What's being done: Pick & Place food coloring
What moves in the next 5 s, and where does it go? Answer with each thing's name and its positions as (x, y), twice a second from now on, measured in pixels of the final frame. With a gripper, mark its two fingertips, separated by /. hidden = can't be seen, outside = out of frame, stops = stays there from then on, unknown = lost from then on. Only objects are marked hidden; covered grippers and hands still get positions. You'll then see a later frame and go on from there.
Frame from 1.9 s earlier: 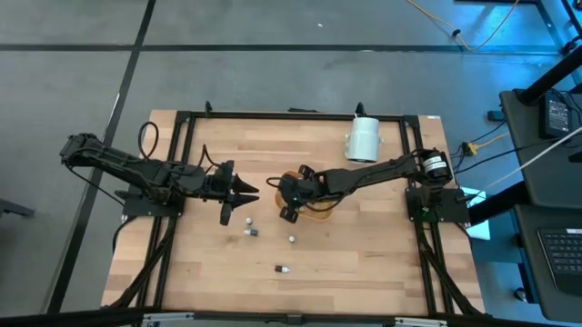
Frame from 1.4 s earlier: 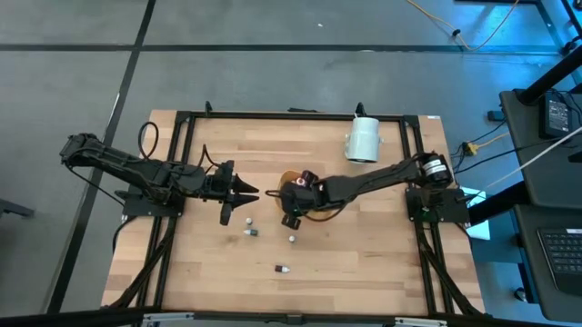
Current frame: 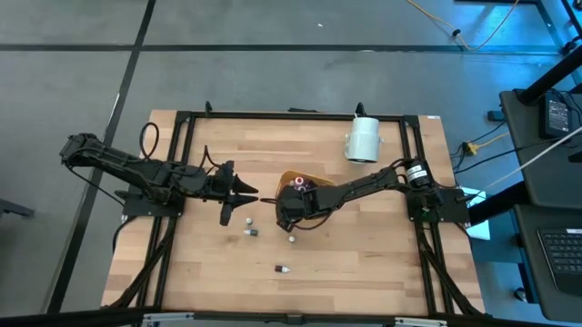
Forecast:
robot's left gripper: (259, 193)/(259, 199) (259, 193)/(259, 199) (259, 193)/(258, 200) (249, 207)/(248, 213) (244, 218)/(244, 224) (250, 224)/(250, 230) (255, 224)/(254, 230) (251, 214)/(251, 225) (250, 215)/(251, 226) stops
robot's right gripper: (288, 205)/(291, 201) (286, 205)/(289, 200) (284, 202)/(289, 195) (294, 200)/(297, 191) (320, 200)/(324, 192) (317, 195)/(322, 188) stops

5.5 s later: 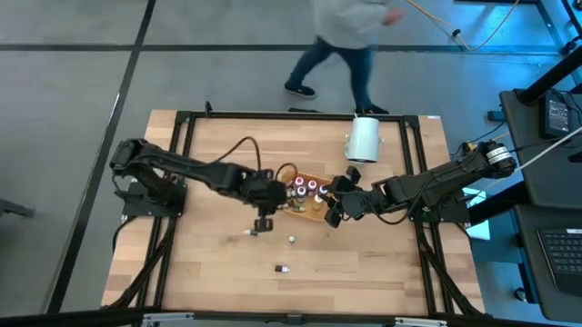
robot's left gripper: (277, 206)/(277, 210) (286, 198)/(286, 201) (291, 200)/(291, 204) (290, 198)/(290, 203) (290, 198)/(290, 204) (291, 190)/(291, 195) (275, 204)/(274, 210) (273, 205)/(272, 211) (274, 201)/(274, 206) stops
robot's right gripper: (319, 195)/(323, 188) (319, 196)/(323, 189) (319, 197)/(323, 189) (320, 198)/(324, 191) (311, 215)/(312, 206) (297, 235)/(298, 225) (292, 243)/(292, 235) (290, 243)/(291, 234) (290, 242)/(290, 239) (290, 204)/(291, 201) (285, 199)/(286, 197)

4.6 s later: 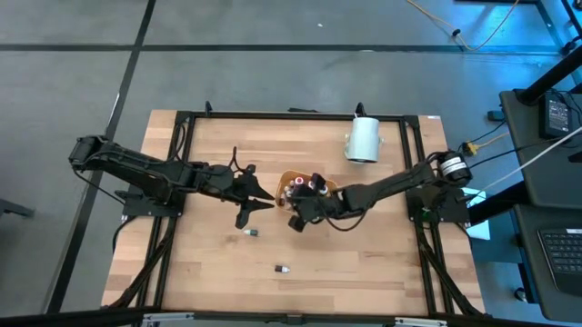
robot's left gripper: (275, 200)/(274, 206) (275, 200)/(275, 205) (275, 200)/(274, 206) (274, 201)/(273, 207) (272, 200)/(271, 210) (270, 199)/(269, 212) (270, 199)/(270, 212) (268, 205)/(267, 219) (257, 215)/(255, 229) (249, 227)/(248, 239) (251, 230)/(250, 237)
robot's right gripper: (289, 200)/(290, 197) (285, 200)/(287, 198) (286, 202)/(288, 198) (285, 207)/(288, 203) (285, 207)/(288, 203) (287, 207)/(290, 203) (287, 207)/(290, 202) (286, 209)/(291, 200) (279, 206)/(284, 196) (301, 188)/(308, 177) (305, 188)/(312, 177)

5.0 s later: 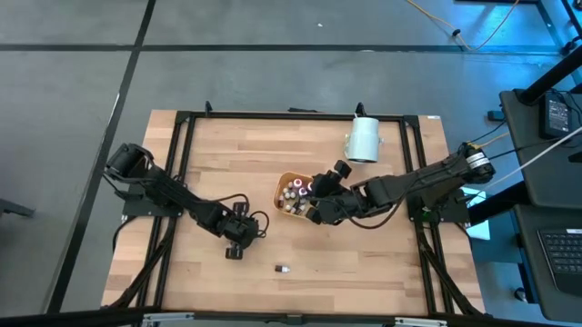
robot's left gripper: (251, 230)/(250, 237) (268, 220)/(268, 222) (279, 200)/(279, 202) (279, 199)/(279, 204) (279, 200)/(280, 205) (275, 198)/(275, 205) (272, 205)/(271, 212) (271, 206)/(271, 212) (271, 206)/(271, 212) (256, 205)/(256, 210) (255, 201)/(257, 207)
robot's right gripper: (305, 188)/(312, 177) (314, 193)/(321, 182) (315, 201)/(321, 189) (315, 201)/(321, 189) (301, 214)/(306, 201) (282, 259)/(282, 247) (284, 279)/(284, 266) (284, 270)/(285, 266) (304, 222)/(304, 219) (301, 199)/(302, 196) (297, 200)/(298, 197)

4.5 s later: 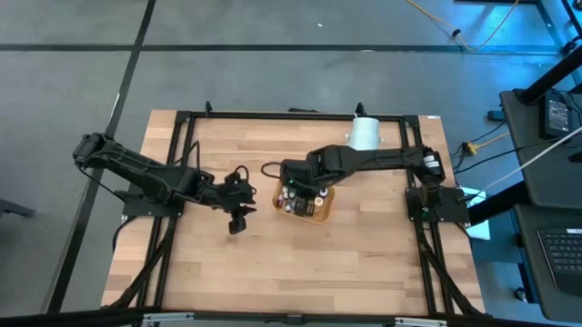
robot's left gripper: (256, 205)/(256, 210) (255, 201)/(257, 207) (255, 201)/(257, 207) (255, 201)/(257, 207) (254, 202)/(256, 207) (254, 205)/(255, 210) (260, 211)/(260, 217) (270, 221)/(268, 227) (275, 219)/(273, 225) stops
robot's right gripper: (301, 199)/(302, 196) (297, 200)/(298, 197) (296, 204)/(297, 199) (296, 205)/(297, 200) (295, 206)/(296, 198) (298, 215)/(300, 206) (312, 223)/(314, 214) (333, 222)/(334, 213) (347, 217)/(347, 208) (362, 213)/(360, 204) (374, 225)/(370, 216)

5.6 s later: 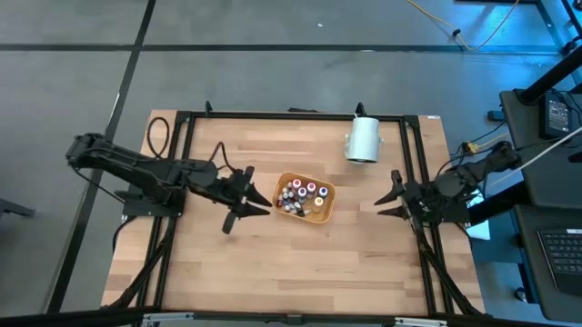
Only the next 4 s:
robot's left gripper: (273, 207)/(271, 214) (254, 195)/(252, 200) (235, 185)/(232, 190) (227, 183)/(224, 188) (228, 177)/(227, 182) stops
robot's right gripper: (377, 214)/(374, 205) (377, 209)/(375, 201) (378, 201)/(377, 193) (379, 197)/(378, 189) (375, 196)/(374, 188) (371, 204)/(369, 196) stops

